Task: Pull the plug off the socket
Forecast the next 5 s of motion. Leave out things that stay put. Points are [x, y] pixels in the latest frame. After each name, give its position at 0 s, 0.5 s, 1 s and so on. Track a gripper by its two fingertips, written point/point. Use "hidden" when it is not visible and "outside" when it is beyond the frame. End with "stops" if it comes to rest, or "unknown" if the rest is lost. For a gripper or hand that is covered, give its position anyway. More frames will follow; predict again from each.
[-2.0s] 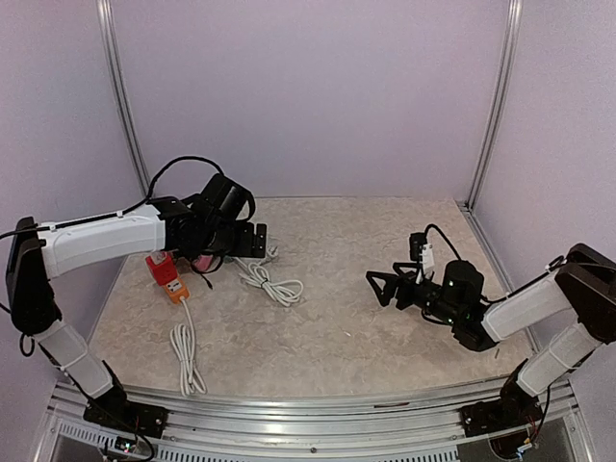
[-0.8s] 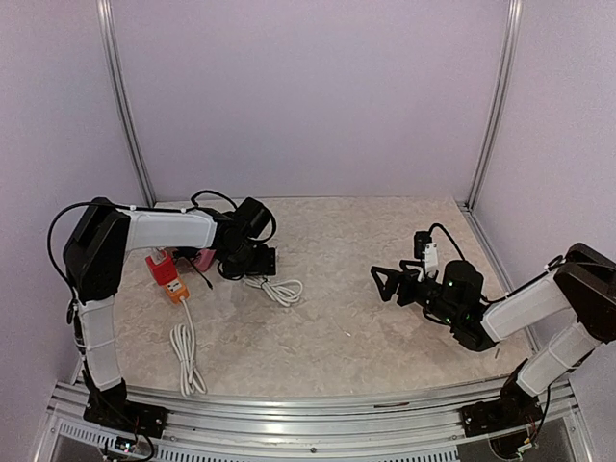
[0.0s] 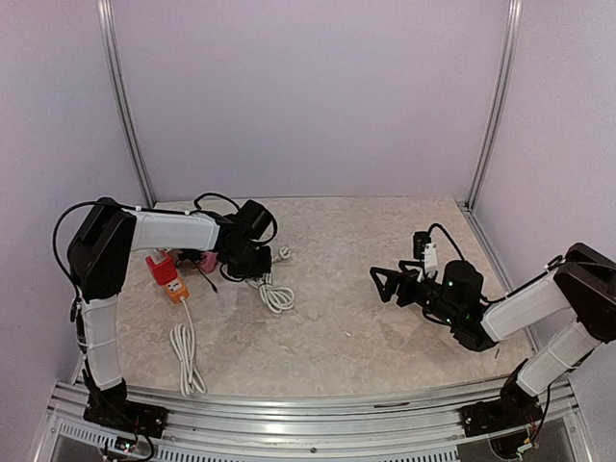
white plug adapter: hidden [199, 272] [245, 293] [262, 296] stops
blue cube socket: [190, 250] [221, 266] [268, 286] [288, 287] [289, 286] [289, 286] [289, 286] [289, 286] [289, 286] [287, 286] [283, 287]
pink triangular socket: [204, 256] [237, 272] [284, 290] [306, 291] stops
teal power strip with white cord: [226, 246] [262, 263] [307, 276] [326, 276] [326, 276] [326, 276] [326, 276] [326, 276] [325, 276] [324, 276] [318, 276]
robot's left gripper: [259, 274]/[261, 274] [300, 297]/[302, 297] [354, 323]/[356, 324] [369, 313]/[386, 318] [330, 272]/[365, 281] [266, 265]/[301, 269] [248, 264]/[278, 264] [260, 273]/[284, 273] [266, 272]/[282, 271] stops
robot's right gripper: [371, 270]/[399, 263] [379, 259]/[408, 254] [412, 241]/[444, 241] [411, 248]/[443, 246] [400, 251]/[432, 245] [348, 257]/[377, 247] [304, 269]/[329, 254] [291, 276]/[315, 261] [288, 277]/[312, 262] [287, 273]/[311, 261] [282, 271]/[307, 258]

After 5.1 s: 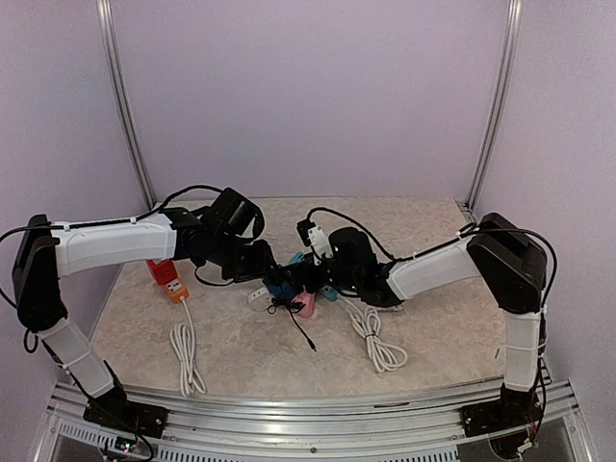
white plug adapter: [260, 299] [260, 300] [261, 300] [272, 300] [280, 300] [280, 299] [277, 292] [277, 291] [279, 291] [282, 291] [285, 290]
black power adapter with cord: [274, 274] [274, 274] [275, 274] [286, 274] [294, 273] [293, 272] [290, 267] [290, 267] [291, 266] [293, 265] [296, 263]
blue cube socket: [282, 287] [282, 287] [283, 287] [293, 285] [300, 284] [300, 282] [297, 278] [296, 277] [298, 277] [300, 276] [303, 275]
pink triangular socket: [302, 291] [303, 291] [303, 290] [313, 288] [319, 285] [318, 284] [315, 281] [315, 281] [316, 281] stops
teal power strip with white cord: [318, 276] [318, 276] [318, 276] [326, 274] [331, 273] [331, 273] [332, 271] stops
robot's left gripper: [263, 275]/[278, 271] [263, 275]/[279, 271] [264, 272]/[283, 267] [239, 272]/[266, 276] [234, 282]/[257, 299] [241, 280]/[264, 300] [241, 280]/[264, 302] [245, 282]/[267, 305] [244, 280]/[267, 304] [247, 283]/[269, 305] [256, 281]/[273, 303]
robot's right gripper: [282, 271]/[307, 258] [282, 270]/[306, 258] [284, 271]/[309, 258] [298, 268]/[324, 254] [307, 269]/[337, 250] [298, 296]/[325, 268] [296, 292]/[325, 265] [294, 292]/[322, 264] [288, 284]/[317, 256] [290, 288]/[315, 263] [298, 286]/[316, 268]

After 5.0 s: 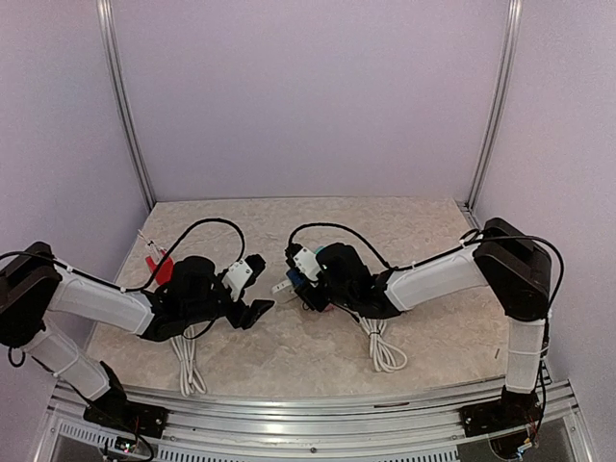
white plug adapter: [284, 291] [294, 286] [295, 287] [294, 288] [285, 304] [283, 304] [280, 296] [279, 296] [283, 299] [289, 304] [289, 312]
black power adapter with cord: [295, 264] [310, 260] [311, 259] [312, 259] [322, 252] [320, 255] [316, 261] stops
blue cube socket: [302, 275] [313, 272] [314, 272] [314, 272] [324, 266] [324, 268] stops
pink triangular socket: [320, 281] [325, 279] [325, 279] [324, 279] [335, 275] stops
teal power strip with white cord: [336, 269] [342, 269] [342, 269] [343, 269] [351, 265] stops
robot's left gripper: [255, 281]/[273, 303] [276, 280]/[288, 298] [289, 286]/[293, 291] [288, 288]/[292, 292] [275, 304]/[278, 309] [277, 298]/[280, 303] [268, 296]/[271, 301] [264, 295]/[267, 301] [271, 297]/[273, 304] [276, 301]/[278, 307] [276, 308]/[276, 315]
robot's right gripper: [297, 286]/[315, 268] [307, 282]/[325, 264] [311, 280]/[328, 263] [311, 280]/[328, 263] [319, 273]/[337, 258] [315, 279]/[341, 256] [308, 264]/[336, 238] [312, 269]/[340, 234] [311, 282]/[338, 242] [304, 293]/[329, 253] [300, 297]/[325, 256]

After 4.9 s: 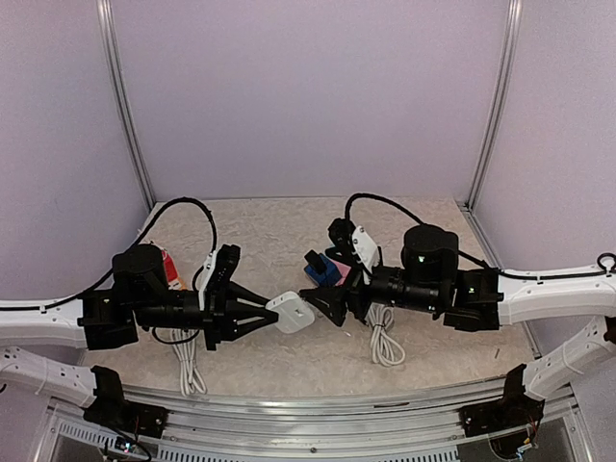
white plug adapter: [290, 312] [287, 313] [282, 313] [284, 316] [284, 319] [284, 320] [283, 326] [283, 328] [283, 320] [286, 317] [288, 316]
robot's left gripper: [276, 308]/[277, 315] [273, 308]/[273, 315] [269, 309]/[270, 317] [270, 312]/[271, 320] [271, 313]/[271, 322] [271, 314]/[271, 322] [271, 318]/[271, 327] [270, 320]/[270, 329] [272, 315]/[272, 324] stops
robot's right gripper: [301, 295]/[326, 254] [307, 297]/[331, 255] [307, 327]/[318, 286] [294, 343]/[301, 309] [294, 340]/[301, 308] [292, 335]/[297, 307] [284, 335]/[285, 322] [280, 351]/[281, 323] [298, 326]/[301, 292] [291, 332]/[293, 312] [291, 326]/[292, 318]

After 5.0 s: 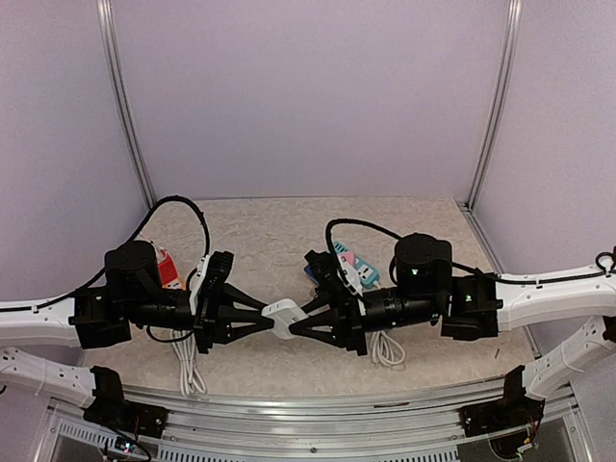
white plug adapter: [285, 319] [339, 273] [393, 228] [406, 222] [407, 227] [407, 232] [407, 232] hidden hidden hidden hidden
robot's left gripper: [273, 311]/[272, 320] [264, 273]/[271, 324] [259, 266]/[272, 313] [258, 273]/[272, 319] [256, 274]/[271, 319] [243, 262]/[266, 299] [238, 239]/[267, 261] [283, 238]/[308, 258] [285, 246]/[300, 263] [291, 248]/[297, 274] [301, 239]/[306, 270]
robot's right gripper: [291, 326]/[292, 318] [325, 267]/[328, 263] [398, 221]/[402, 222] [404, 221]/[407, 224] [408, 229]/[412, 232] [412, 230]/[424, 237] [416, 208]/[431, 214] [357, 236]/[371, 237] [333, 256]/[347, 254] [331, 258]/[343, 256] [334, 262]/[347, 258]

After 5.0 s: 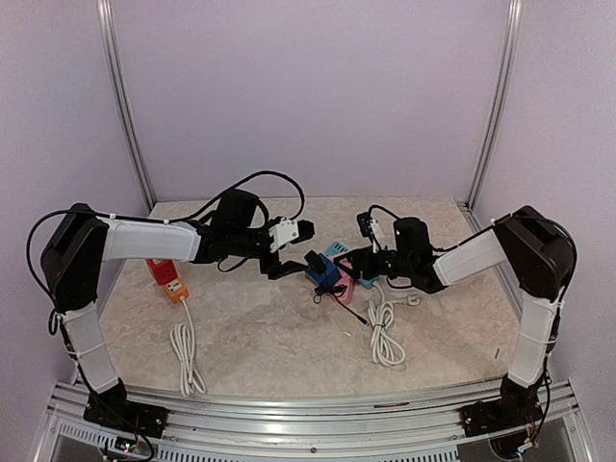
black power adapter with cord: [316, 261] [318, 266] [324, 272] [328, 276] [329, 277] [331, 278] [327, 278] [323, 277] [328, 268] [320, 272] [320, 272]
blue cube socket: [322, 271] [327, 275] [332, 280] [336, 286] [336, 287] [335, 288] [329, 290] [325, 290] [326, 288] stops
pink triangular socket: [340, 275] [340, 277] [342, 282] [345, 287] [345, 287] [344, 288] [337, 287] [333, 287] [333, 284] stops
robot's left gripper: [302, 238]/[306, 269] [317, 254]/[316, 274] [324, 263]/[323, 279] [331, 270]/[333, 286] [331, 270]/[332, 286] [331, 272]/[332, 286] [327, 272]/[327, 285] [324, 271]/[324, 283] [332, 257]/[332, 270] [315, 266]/[316, 280] [315, 264]/[316, 278]
robot's right gripper: [335, 262]/[347, 258] [346, 263]/[358, 261] [348, 264]/[360, 263] [340, 267]/[352, 263] [335, 265]/[349, 260] [337, 273]/[352, 267] [333, 271]/[346, 266] [328, 271]/[341, 266] [328, 268]/[343, 263] [350, 226]/[365, 216] [348, 272]/[357, 255]

